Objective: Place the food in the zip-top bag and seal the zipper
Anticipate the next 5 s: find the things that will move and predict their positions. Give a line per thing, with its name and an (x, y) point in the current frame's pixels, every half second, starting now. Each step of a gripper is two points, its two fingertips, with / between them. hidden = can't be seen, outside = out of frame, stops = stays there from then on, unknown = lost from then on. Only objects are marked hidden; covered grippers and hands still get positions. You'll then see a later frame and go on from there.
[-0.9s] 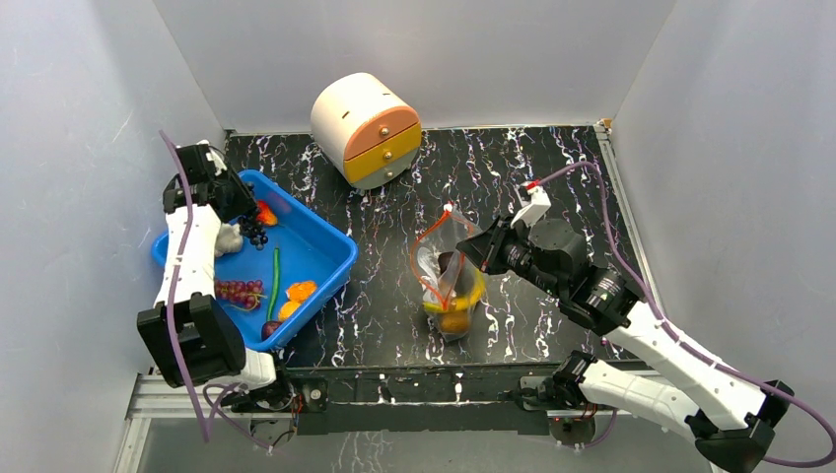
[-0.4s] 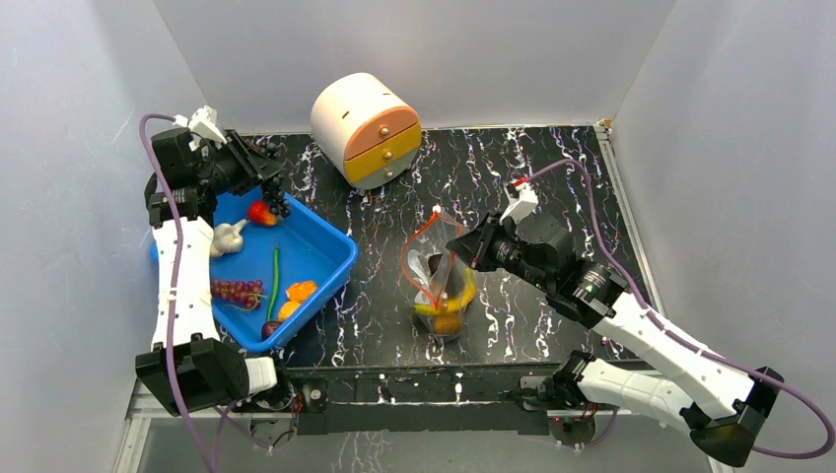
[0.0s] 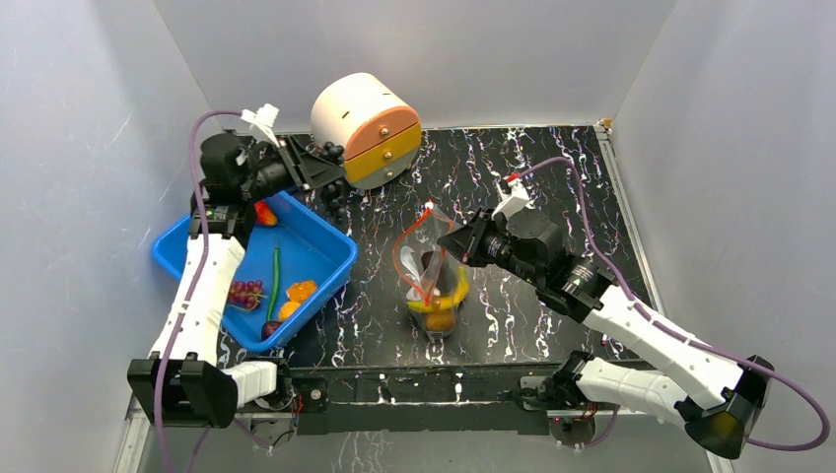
black grape bunch: (334, 179) (380, 216) (412, 230) (415, 236) (414, 242) (413, 248) (423, 254) (435, 261) (436, 266) (440, 237) (457, 249)
clear zip-top bag with orange zipper: (432, 270) (423, 264) (422, 268) (426, 270) (430, 273) (435, 275) (431, 274) (427, 272) (425, 274) (431, 250) (447, 256)
yellow banana: (443, 297) (432, 291) (429, 291) (432, 295) (437, 300) (441, 304) (437, 302) (432, 299) (427, 303) (416, 279) (437, 289)
round orange fruit: (440, 319) (428, 312) (422, 312) (426, 316) (430, 320) (435, 324) (429, 321) (423, 318) (420, 323) (413, 296) (436, 303)
robot's left gripper: (341, 172)/(344, 171) (395, 205)/(396, 205) (427, 220)/(428, 221) (425, 226)/(427, 229) (426, 240)/(429, 243) (427, 241)/(433, 244) (411, 235)/(429, 242) (389, 228)/(412, 234) (406, 249)/(406, 249) (431, 221)/(431, 221) (422, 225)/(434, 227)
robot's right gripper: (439, 240)/(439, 240) (435, 230)/(435, 230) (430, 229)/(430, 229) (430, 230)/(430, 230) (429, 230)/(429, 230) (429, 229)/(429, 229) (429, 230)/(429, 230) (432, 228)/(432, 228) (439, 234)/(439, 234) (459, 228)/(459, 228) (470, 236)/(470, 236)

